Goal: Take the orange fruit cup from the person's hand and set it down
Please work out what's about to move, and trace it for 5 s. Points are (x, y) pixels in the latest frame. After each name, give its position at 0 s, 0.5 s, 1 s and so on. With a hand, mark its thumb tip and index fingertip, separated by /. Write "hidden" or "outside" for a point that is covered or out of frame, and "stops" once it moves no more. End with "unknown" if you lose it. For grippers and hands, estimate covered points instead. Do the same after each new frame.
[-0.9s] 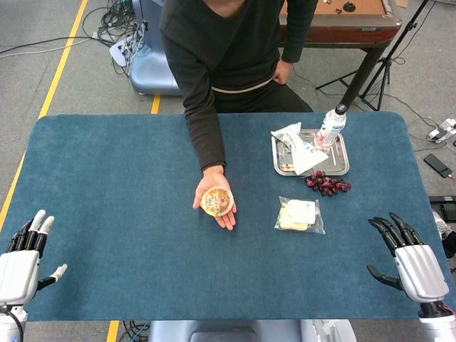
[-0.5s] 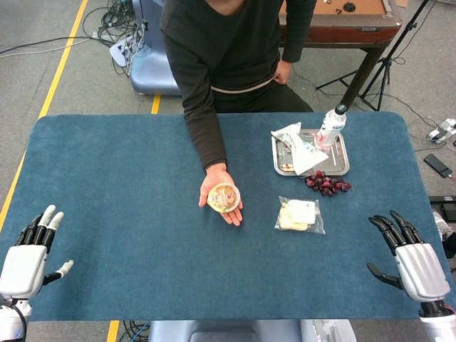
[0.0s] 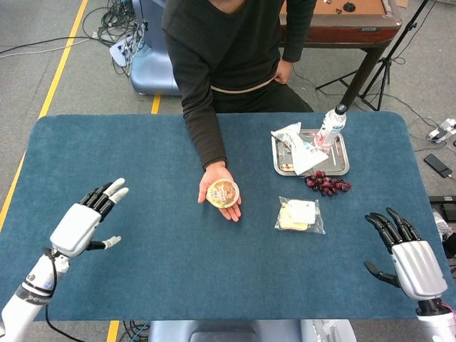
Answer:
orange fruit cup: (222, 194) (223, 194) (225, 194) (227, 194) (228, 194) (221, 194) (190, 190) (169, 198) (175, 197) stops
left robot hand: (120, 238)/(128, 190) (173, 224)/(194, 181) (202, 216)/(231, 179) (216, 212)/(247, 178) (222, 212)/(250, 182) (218, 208)/(237, 181) (189, 205)/(205, 176) (169, 213)/(182, 185) (170, 213)/(188, 177) (151, 206)/(162, 164) (105, 222)/(101, 176)
right robot hand: (365, 262)/(365, 217) (365, 263)/(364, 217) (365, 262)/(365, 217) (372, 263)/(373, 218) (377, 262)/(378, 217) (378, 261)/(380, 216) (375, 261)/(376, 217) (370, 261)/(370, 215) (373, 262)/(374, 216) (373, 262)/(375, 217) (370, 263)/(369, 217)
human hand on the left: (199, 202)/(229, 219) (205, 207)/(229, 220) (211, 207)/(230, 220) (213, 207)/(231, 220) stops

